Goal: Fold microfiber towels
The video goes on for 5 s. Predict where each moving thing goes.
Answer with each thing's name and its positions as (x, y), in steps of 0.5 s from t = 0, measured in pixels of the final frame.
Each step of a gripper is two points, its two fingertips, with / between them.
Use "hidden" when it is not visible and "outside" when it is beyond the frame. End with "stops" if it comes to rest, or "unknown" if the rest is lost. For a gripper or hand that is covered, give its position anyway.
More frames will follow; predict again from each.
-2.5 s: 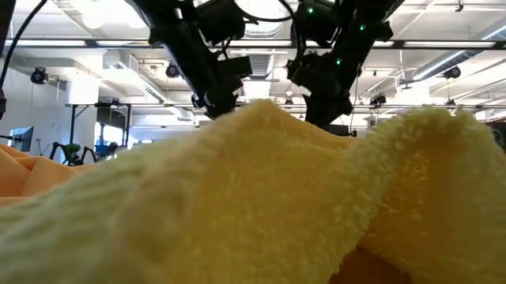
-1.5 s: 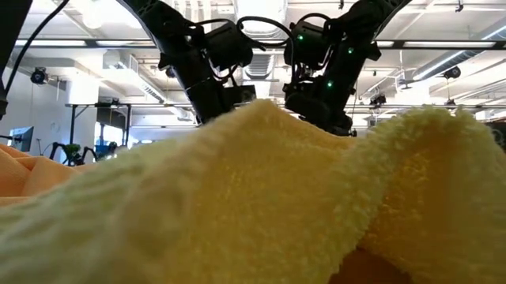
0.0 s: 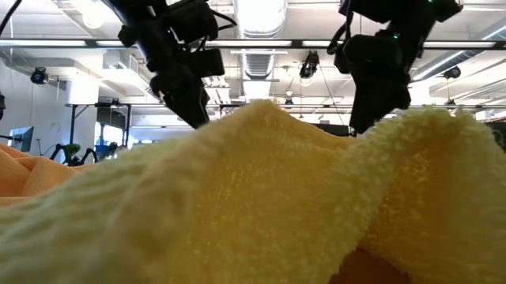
robot's left gripper: (211, 137)/(208, 137) (215, 155)/(212, 156) (226, 155)/(223, 156) (229, 163)/(224, 166) (227, 167)/(222, 170) (227, 169)/(222, 172) (232, 174)/(227, 178) (237, 194)/(232, 199) (237, 198)/(236, 199) (244, 177)/(244, 177) (264, 142)/(264, 142)
robot's right gripper: (354, 130)/(359, 134) (347, 142)/(353, 148) (339, 141)/(341, 145) (318, 142)/(316, 143) (302, 171)/(299, 168) (301, 181)/(300, 175) (305, 192)/(304, 185) (305, 192)/(304, 185) (306, 192)/(306, 189) (305, 176)/(305, 176) (321, 144)/(321, 144)

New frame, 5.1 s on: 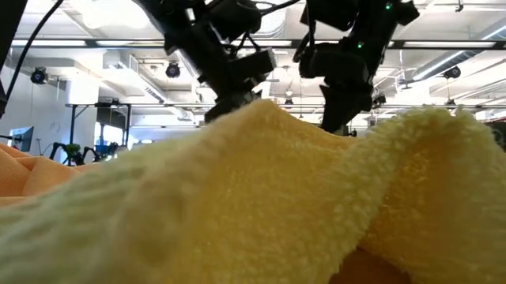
green microfiber towel: hidden (313, 125) (322, 105) (322, 97) (319, 91) (321, 86) (336, 98) (346, 113) (352, 116) (359, 118) (368, 122)
robot's left gripper: (269, 134)/(269, 134) (285, 103)/(285, 103) (298, 75)/(298, 75) (299, 67)/(299, 67) (299, 56)/(299, 56) (300, 57)/(300, 57) (315, 74)/(315, 74) (322, 90)/(322, 90) (328, 88)/(328, 88) (329, 87)/(329, 87) (323, 88)/(325, 89)
robot's right gripper: (325, 139)/(325, 139) (330, 104)/(330, 104) (341, 81)/(341, 81) (342, 80)/(342, 80) (339, 65)/(339, 65) (340, 67)/(340, 67) (354, 79)/(354, 79) (368, 100)/(368, 100) (381, 100)/(381, 100) (384, 100)/(384, 100) (394, 108)/(394, 108)

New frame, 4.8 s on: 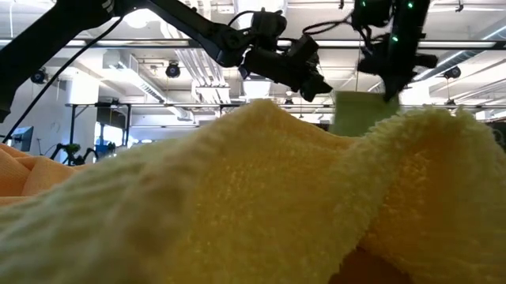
green microfiber towel: (363, 119) (376, 127) (371, 126) (371, 126) (372, 126) hidden hidden hidden hidden hidden hidden
robot's left gripper: (327, 88)/(327, 88) (317, 90)/(320, 93) (313, 96)/(315, 98) (319, 98)/(321, 99) (306, 84)/(308, 84) (291, 63)/(292, 63) (289, 65)/(290, 65) (289, 66)/(290, 66) (284, 70)/(286, 70) (270, 53)/(271, 54) (263, 53)/(265, 53)
robot's right gripper: (392, 105)/(392, 105) (391, 109)/(391, 109) (383, 108)/(383, 108) (382, 108)/(382, 108) (382, 108)/(382, 108) (368, 118)/(368, 118) (379, 142)/(379, 142) (378, 145)/(379, 145) (371, 121)/(376, 122) (377, 124)/(387, 125) (373, 142)/(380, 141)

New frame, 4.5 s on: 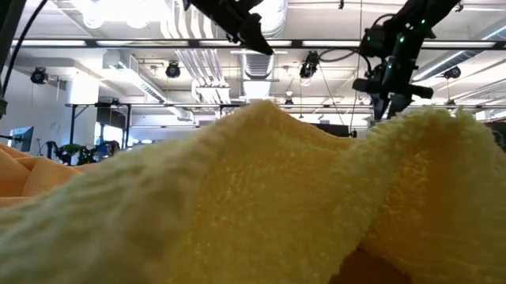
robot's left gripper: (270, 53)/(271, 54) (263, 53)/(265, 53) (262, 54)/(263, 54) (261, 55)/(263, 55) (259, 57)/(261, 58) (248, 70)/(249, 71) (247, 71)/(248, 72) (247, 72)/(247, 72) (247, 72)/(247, 72) (247, 72)/(247, 72) (236, 78)/(237, 79)
robot's right gripper: (377, 124)/(387, 125) (373, 142)/(380, 141) (374, 151)/(381, 149) (377, 158)/(383, 157) (372, 158)/(373, 158) (350, 153)/(350, 153) (320, 153)/(320, 153) (293, 151)/(293, 151) (281, 152)/(281, 152) (280, 147)/(279, 145) (298, 116)/(298, 118)

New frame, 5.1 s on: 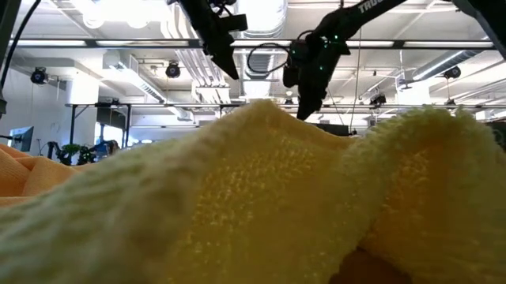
robot's left gripper: (236, 79)/(236, 79) (236, 78)/(236, 79) (236, 78)/(237, 79) (236, 78)/(237, 79) (236, 78)/(237, 79) (236, 78)/(237, 79) (236, 79)/(237, 79) (220, 87)/(221, 88) (194, 100)/(194, 100) (170, 104)/(171, 103) (173, 116)/(173, 114)
robot's right gripper: (299, 122)/(299, 124) (309, 155)/(309, 155) (314, 175)/(314, 175) (309, 174)/(309, 174) (315, 165)/(315, 165) (323, 182)/(323, 182) (317, 165)/(317, 165) (325, 108)/(325, 108) (339, 86)/(339, 86) (335, 72)/(335, 72) (339, 67)/(339, 67)

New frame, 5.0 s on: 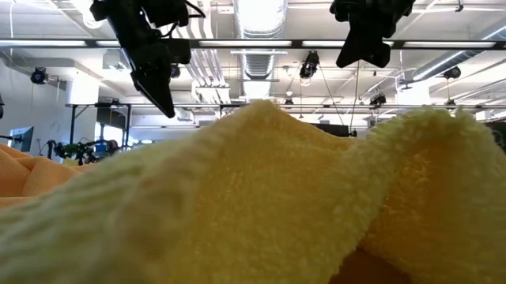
green microfiber towel: hidden hidden hidden hidden hidden hidden (267, 136) (293, 116) (297, 116) hidden hidden
robot's left gripper: (173, 116)/(173, 114) (205, 139)/(211, 141) (200, 162)/(207, 167) (193, 178)/(201, 185) (196, 184)/(198, 186) (235, 165)/(235, 165) (280, 114)/(280, 114) (310, 80)/(310, 80) (309, 82)/(309, 82) (301, 92)/(308, 80) (235, 108)/(236, 98)

